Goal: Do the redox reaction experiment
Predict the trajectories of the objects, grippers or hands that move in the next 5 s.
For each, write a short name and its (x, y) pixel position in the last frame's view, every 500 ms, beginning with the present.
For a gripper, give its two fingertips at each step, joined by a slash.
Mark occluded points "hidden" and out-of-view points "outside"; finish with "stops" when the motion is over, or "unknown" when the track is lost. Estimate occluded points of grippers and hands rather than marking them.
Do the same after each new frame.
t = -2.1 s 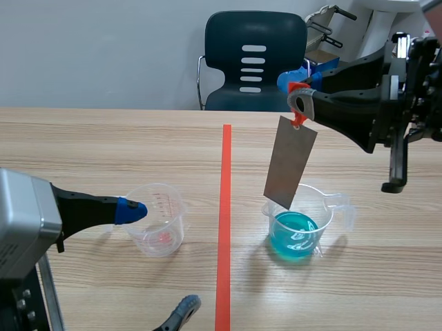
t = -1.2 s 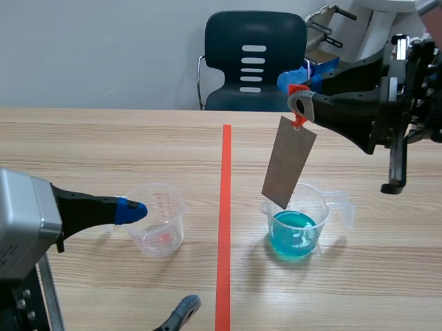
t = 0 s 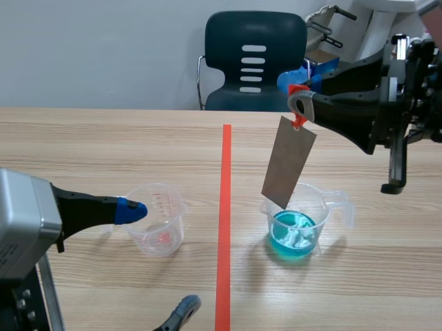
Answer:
metal plate with red tab: (289, 159) (290, 159) (291, 159) (296, 152) (305, 141) (327, 121) (347, 119) (343, 132) (340, 142) (337, 150) (335, 156)
robot's right gripper: (298, 95)/(298, 95) (298, 97)/(298, 96) (298, 95)/(298, 95) (304, 86)/(305, 85) (322, 66)/(322, 66) (359, 23)/(359, 22) (387, 9)/(387, 8) (369, 36)/(369, 35) (359, 58)/(359, 57) (353, 70)/(353, 69) (349, 75)/(349, 74)

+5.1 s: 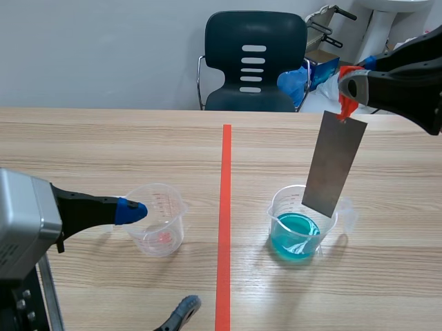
metal plate with red tab: (334, 157) (329, 167) (323, 176) (315, 187) (305, 199) (295, 212) stops
robot's right gripper: (349, 78)/(349, 77) (335, 97)/(335, 96) (331, 108)/(331, 108) (310, 127)/(311, 127) (293, 156)/(293, 156) stops

